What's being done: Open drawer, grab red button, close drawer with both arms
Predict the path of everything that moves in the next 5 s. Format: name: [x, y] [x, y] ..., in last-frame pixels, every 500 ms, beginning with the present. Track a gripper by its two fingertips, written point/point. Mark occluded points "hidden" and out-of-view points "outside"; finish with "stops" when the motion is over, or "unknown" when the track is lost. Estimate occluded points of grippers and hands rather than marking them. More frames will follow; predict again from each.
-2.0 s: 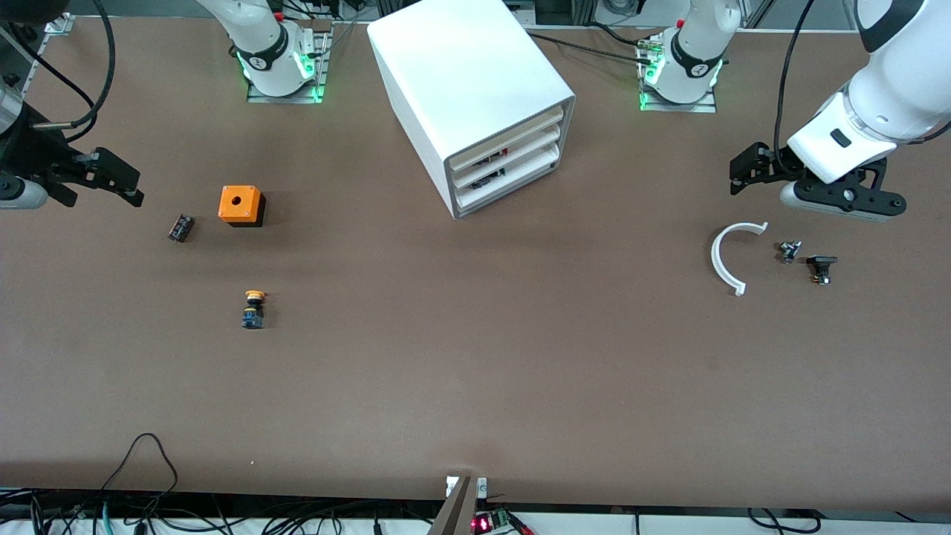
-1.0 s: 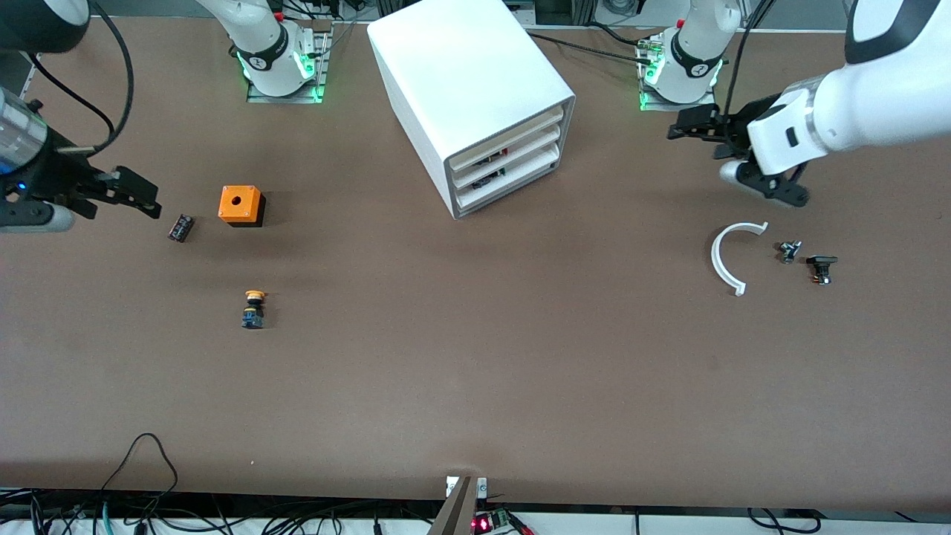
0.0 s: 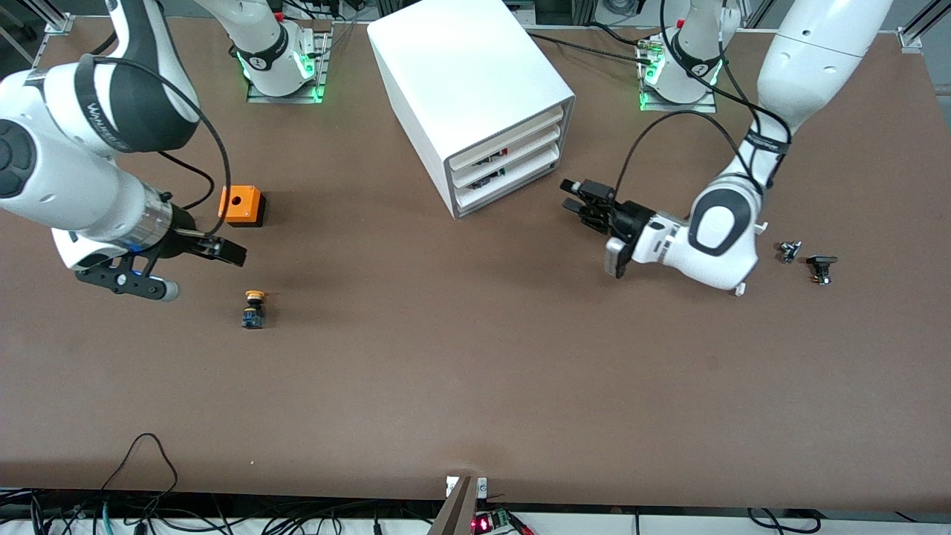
red push button: [490, 155] [491, 156] [492, 158] [504, 180] [526, 216] [529, 221] [529, 221] [529, 221] [528, 222] [514, 229] [499, 236]
white drawer: [484, 120] [486, 122] [487, 124] [499, 145] [520, 180] stops
robot's left gripper: [563, 184]/[565, 202] [529, 150]/[530, 164] [519, 143]/[519, 145] [543, 180]/[543, 182] [561, 217]/[564, 225] [581, 207]/[594, 230] [599, 179]/[636, 202] [657, 181]/[708, 203] [664, 185]/[718, 208] [659, 185]/[713, 208] [631, 232]/[684, 240]
robot's right gripper: [191, 249]/[239, 261] [239, 249]/[280, 272] [274, 251]/[312, 280] [314, 252]/[348, 286] [385, 246]/[414, 284] [455, 222]/[478, 261] [493, 208]/[513, 247] [506, 212]/[525, 247] [513, 217]/[527, 243] [516, 225]/[525, 240] [495, 235]/[508, 249]

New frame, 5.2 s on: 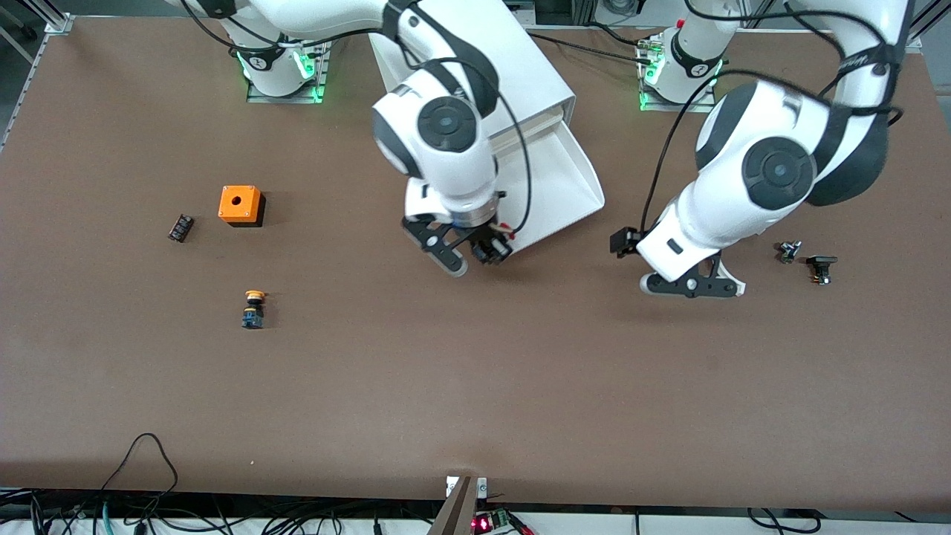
red push button: [495, 238] [404, 271] [312, 304] [288, 316] [294, 315] stops
white drawer: [523, 186] [523, 186] [523, 186] [516, 173] [493, 134] [484, 120] stops
robot's left gripper: [619, 252]/[669, 256] [569, 270]/[613, 263] [549, 263]/[589, 250] [530, 246]/[568, 231] [493, 194]/[529, 180] [489, 180]/[525, 166] [515, 192]/[555, 181] [578, 211]/[627, 211] [690, 196]/[747, 209] [738, 191]/[791, 208] [739, 189]/[794, 197]
robot's right gripper: [475, 249]/[489, 261] [385, 295]/[405, 303] [293, 331]/[314, 331] [274, 335]/[294, 333] [280, 334]/[297, 331] [287, 326]/[303, 324] [257, 332]/[297, 328] [196, 310]/[244, 308] [144, 253]/[199, 251] [118, 206]/[176, 205] [106, 187]/[164, 187]

